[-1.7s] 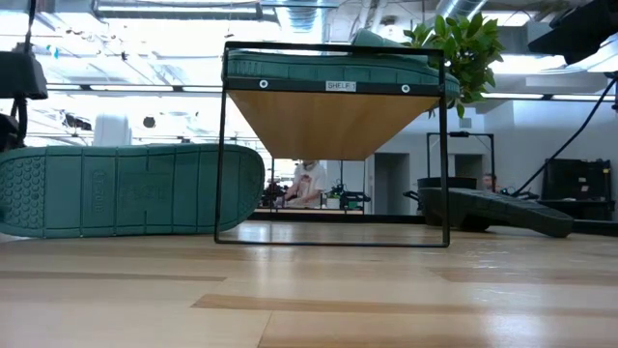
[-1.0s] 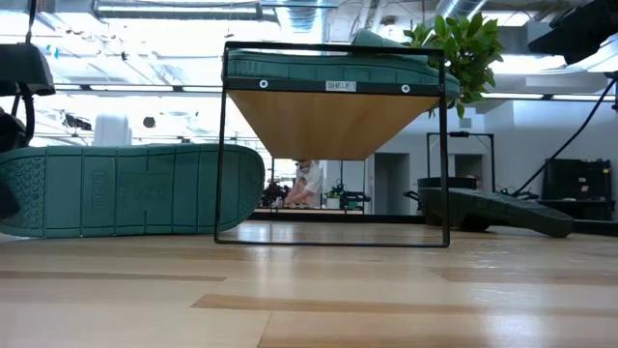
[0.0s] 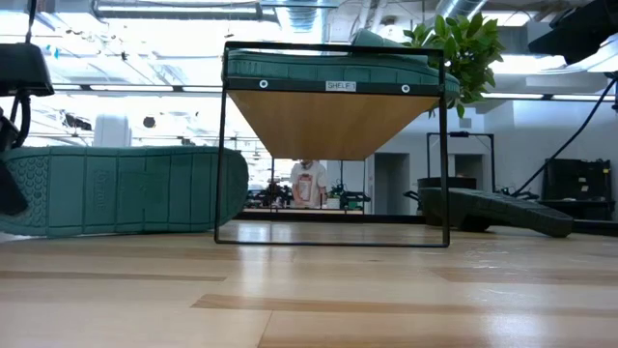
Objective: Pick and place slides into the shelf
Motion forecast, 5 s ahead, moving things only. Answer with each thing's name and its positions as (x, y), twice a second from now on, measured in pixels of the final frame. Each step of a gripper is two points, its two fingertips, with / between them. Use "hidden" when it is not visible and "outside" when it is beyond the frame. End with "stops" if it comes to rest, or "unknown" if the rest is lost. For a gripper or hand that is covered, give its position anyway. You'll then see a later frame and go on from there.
green slide sandal: (113, 191) (103, 129) (103, 72) (148, 43) (192, 13) (233, 3) (275, 13) (302, 33) (303, 50) (304, 68) (304, 70)
robot's left gripper: (22, 213)/(19, 214) outside (16, 77)/(13, 78) (77, 70)/(76, 71) (146, 37)/(147, 38) (185, 15)/(187, 18) (231, 19)/(232, 23) (248, 55)/(246, 60) (247, 71)/(245, 76) (239, 81)/(237, 87) (239, 72)/(238, 78)
robot's right gripper: (562, 29)/(531, 48) (562, 29)/(531, 48) (567, 30)/(534, 49) (567, 30)/(534, 49) (567, 30)/(534, 49) (567, 30)/(534, 49) (567, 30)/(534, 50) (576, 43)/(540, 61) stops

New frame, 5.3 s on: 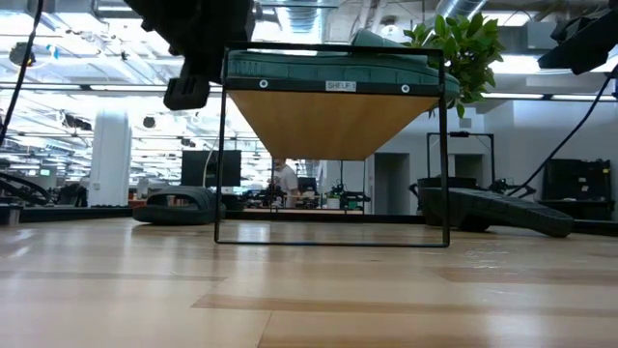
green slide sandal: (304, 72) hidden hidden (303, 91) (303, 94) (303, 96) stops
robot's left gripper: (240, 80)/(238, 87) (242, 89)/(240, 96) (241, 85)/(240, 92) (242, 89)/(240, 96) (243, 96)/(241, 103) (243, 101)/(241, 108) (246, 108)/(239, 123) (246, 109)/(238, 126) (247, 106)/(237, 129) (241, 89)/(229, 116) (241, 62)/(230, 89)

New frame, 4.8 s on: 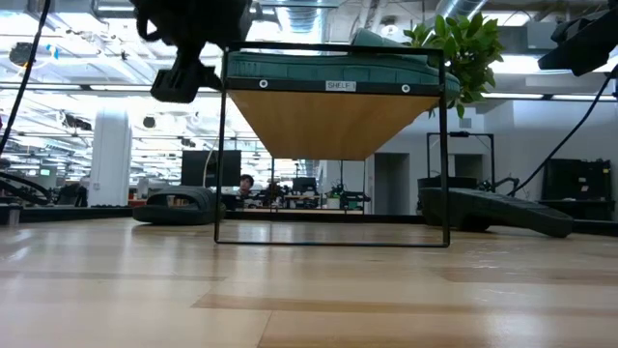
robot's left gripper: (239, 65)/(228, 92) (239, 68)/(227, 94) (222, 67)/(213, 96) (186, 84)/(191, 104) (178, 95)/(178, 95) outside (155, 44)/(155, 44) (108, 111)/(108, 111) (115, 122)/(115, 122) (144, 128)/(143, 127) (185, 74)/(185, 75)
robot's right gripper: (575, 45)/(540, 65) (576, 46)/(541, 66) (576, 46)/(541, 66) (576, 45)/(541, 65) (578, 18)/(539, 44) (580, 12)/(538, 36) (613, 5)/(556, 36) (572, 17)/(533, 32) (558, 19)/(526, 31) (546, 6)/(521, 24) (544, 4)/(521, 27)

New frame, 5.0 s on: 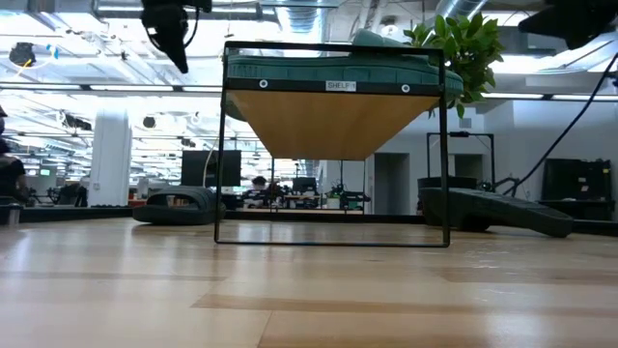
robot's left gripper: (185, 74)/(185, 75) (184, 118)/(184, 118) (191, 141)/(191, 141) (198, 149)/(198, 149) (191, 165)/(191, 163) (188, 171)/(188, 170) (196, 170)/(198, 171) (218, 168)/(209, 170) (215, 169)/(209, 170) (213, 192)/(206, 192) (217, 193)/(210, 193)
robot's right gripper: (544, 4)/(521, 27) (533, 1)/(514, 26) outside/(527, 17) outside/(530, 16) outside/(530, 18) stops

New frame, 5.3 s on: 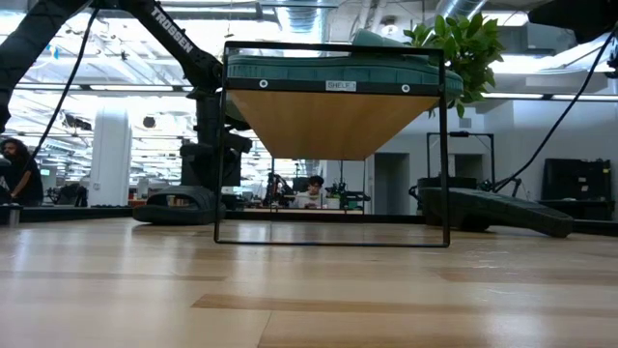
black slide sandal: (181, 207) (184, 204) (184, 204) (183, 204) (184, 204) (197, 207) (197, 207) (197, 207) (197, 206) (196, 205) (183, 205)
robot's left gripper: (218, 193)/(211, 194) (210, 209)/(204, 210) (212, 208)/(205, 209) (214, 211)/(208, 211) (206, 211)/(206, 211) (195, 201)/(195, 201) (197, 200)/(197, 200) (197, 199)/(194, 199) (192, 207)/(185, 210) (198, 216)/(193, 217) (197, 212)/(196, 212)
robot's right gripper: outside/(531, 18) outside/(532, 20) outside/(532, 21) (565, 17)/(532, 35) (564, 22)/(532, 36) stops

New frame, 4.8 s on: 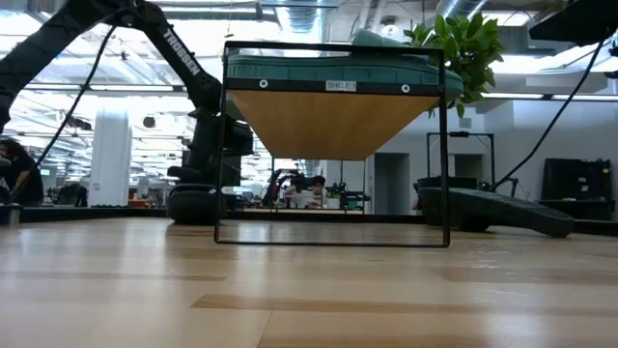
black slide sandal: (196, 204) (162, 206) (155, 203) (169, 186) (183, 169) (189, 142) (235, 75) (273, 61) (308, 47) (320, 60) (320, 70)
robot's left gripper: (193, 224)/(187, 225) (185, 208)/(185, 208) (186, 185)/(186, 185) (189, 149)/(189, 149) (188, 138)/(188, 138) (186, 111)/(186, 111) (209, 53)/(209, 53) (237, 49)/(237, 49) (272, 49)/(272, 49) (277, 59)/(277, 59) (272, 71)/(272, 71)
robot's right gripper: (565, 19)/(532, 35) (564, 21)/(532, 36) (564, 20)/(532, 36) (564, 20)/(532, 36) (564, 21)/(532, 35) (564, 21)/(532, 35) (564, 17)/(533, 38) (566, 24)/(534, 44) (601, 41)/(557, 71) outside/(591, 52) outside/(588, 40)

